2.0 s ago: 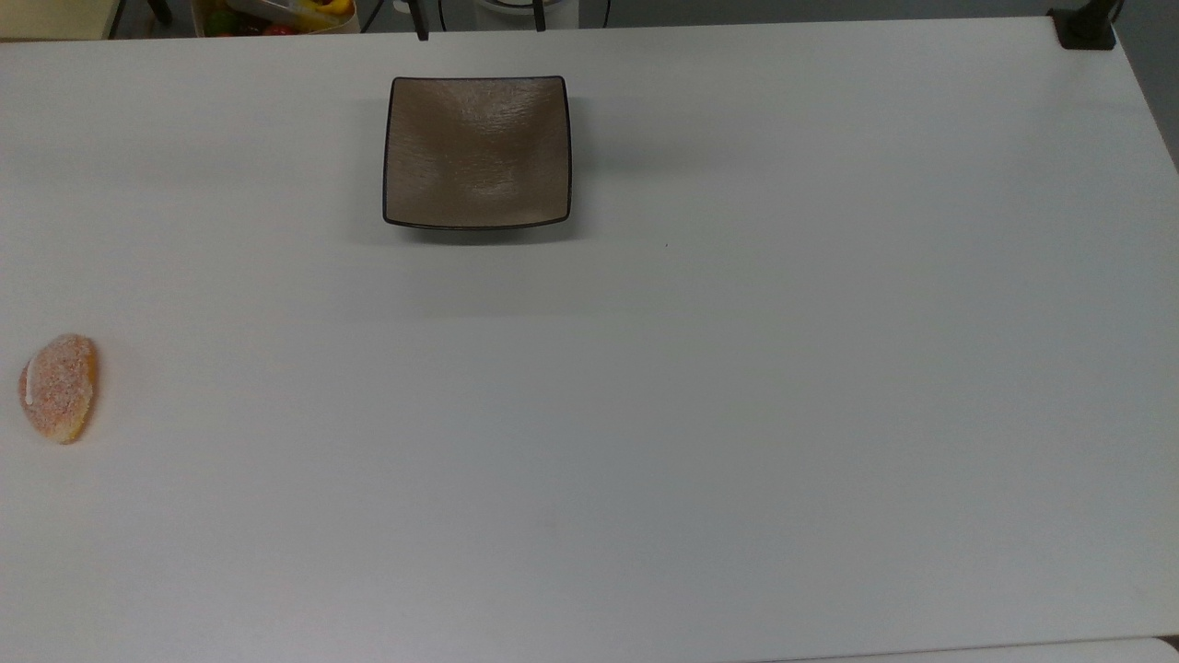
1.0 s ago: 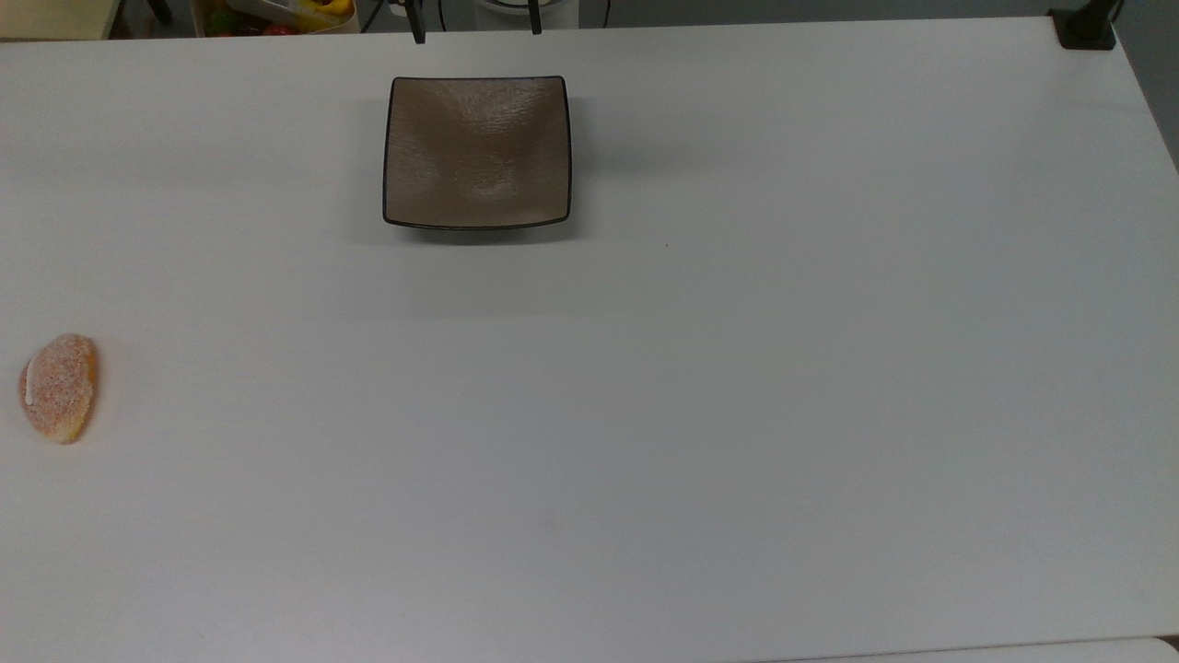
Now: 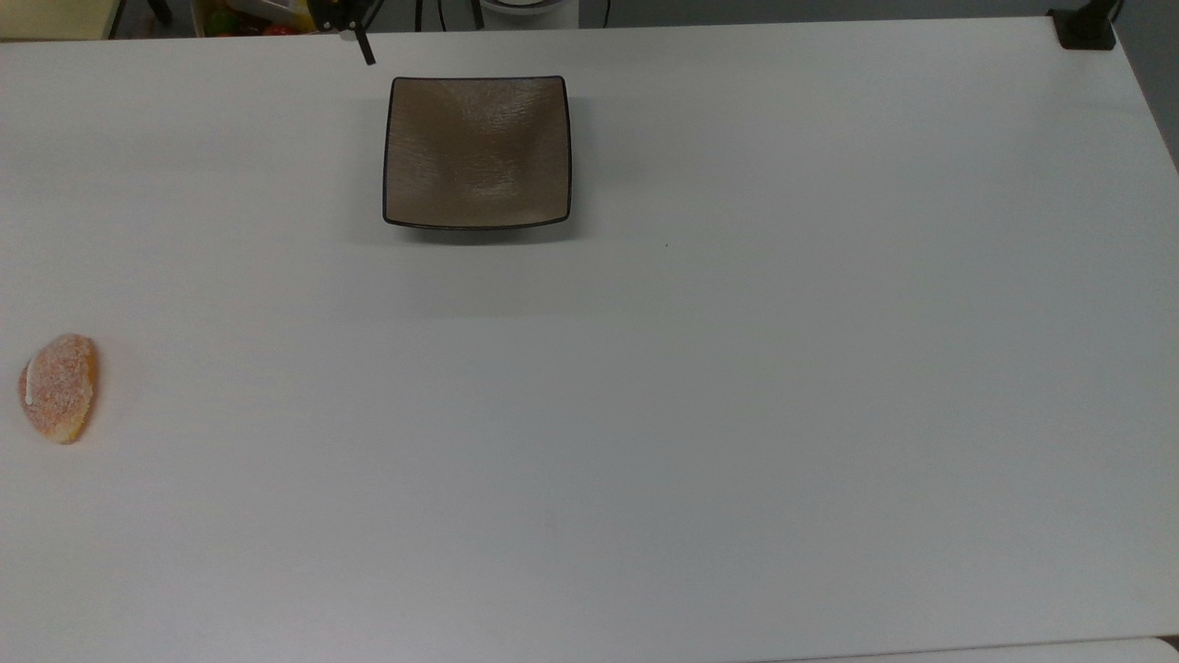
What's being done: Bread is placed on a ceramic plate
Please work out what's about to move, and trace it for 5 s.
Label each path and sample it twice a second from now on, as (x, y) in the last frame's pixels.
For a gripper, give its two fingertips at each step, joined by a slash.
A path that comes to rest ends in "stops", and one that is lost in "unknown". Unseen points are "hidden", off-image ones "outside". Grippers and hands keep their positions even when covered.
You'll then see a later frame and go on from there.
sugared bread roll: (59, 389) (59, 389) (59, 389) (59, 389) (59, 389) (59, 389) (59, 389) (54, 391) (41, 394) (27, 377) (25, 331)
gripper: (373, 54)/(471, 24) (318, 70)/(414, 38) (183, 151)/(289, 136) (59, 229)/(171, 233) (6, 283)/(114, 295) (2, 330)/(104, 344) outside/(93, 370) (17, 372)/(75, 381) (35, 378)/(53, 381) (4, 365)/(25, 368) (0, 304)/(25, 307)

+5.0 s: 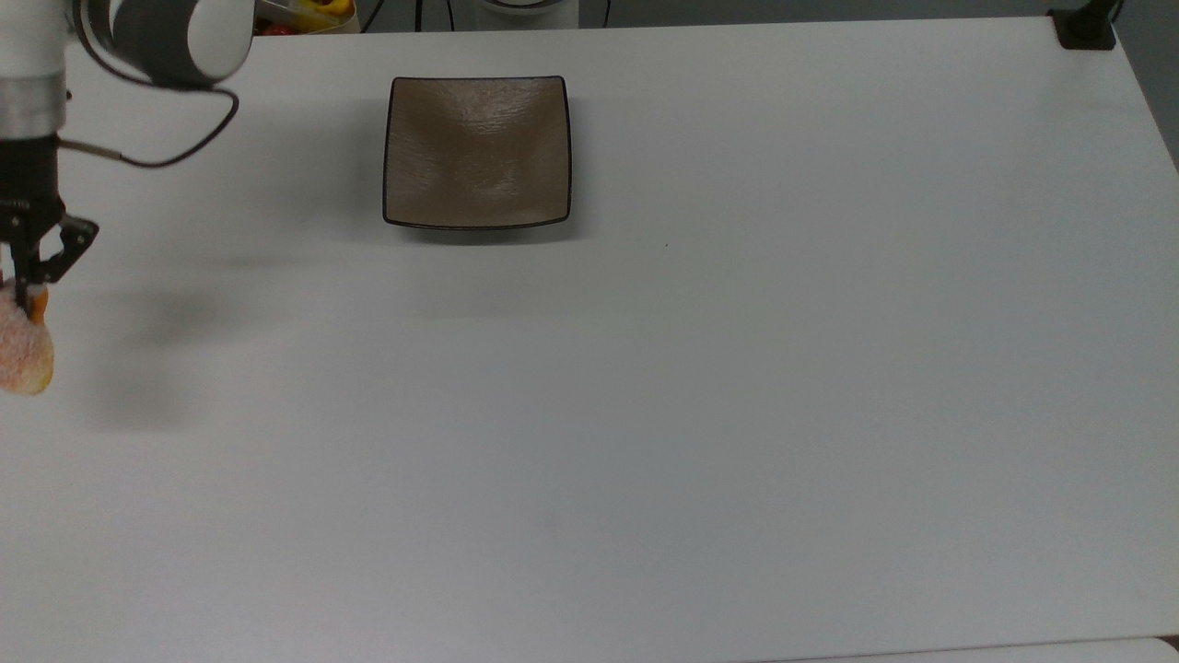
sugared bread roll: (17, 339) (119, 243) (229, 125) (354, 64) (427, 74) (451, 124) (468, 148) (479, 158) stops
gripper: outside/(20, 316) (102, 213)/(128, 213) (204, 102)/(231, 98) (337, 48)/(361, 39) (402, 71)/(424, 62) (423, 122)/(445, 115) (446, 141)/(469, 136) (458, 149)/(483, 146) (444, 147)/(499, 142) (432, 144)/(509, 136) (424, 87)/(513, 84)

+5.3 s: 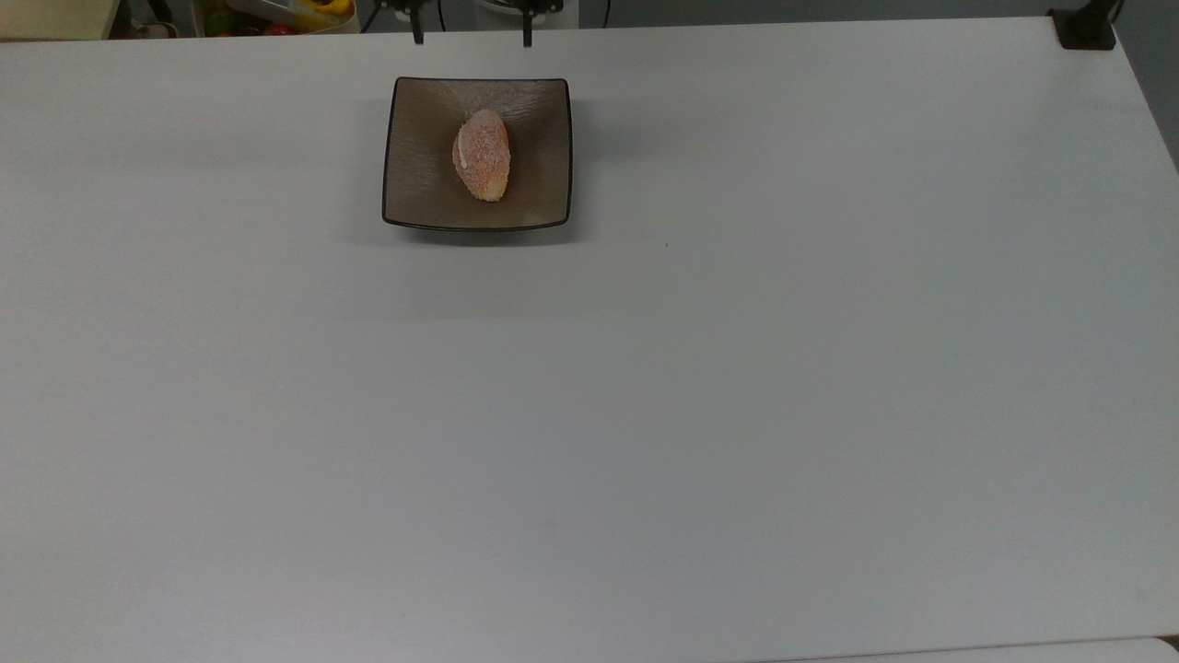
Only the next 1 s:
gripper: (426, 33)/(524, 35) (449, 1)/outside (422, 21)/(527, 11)

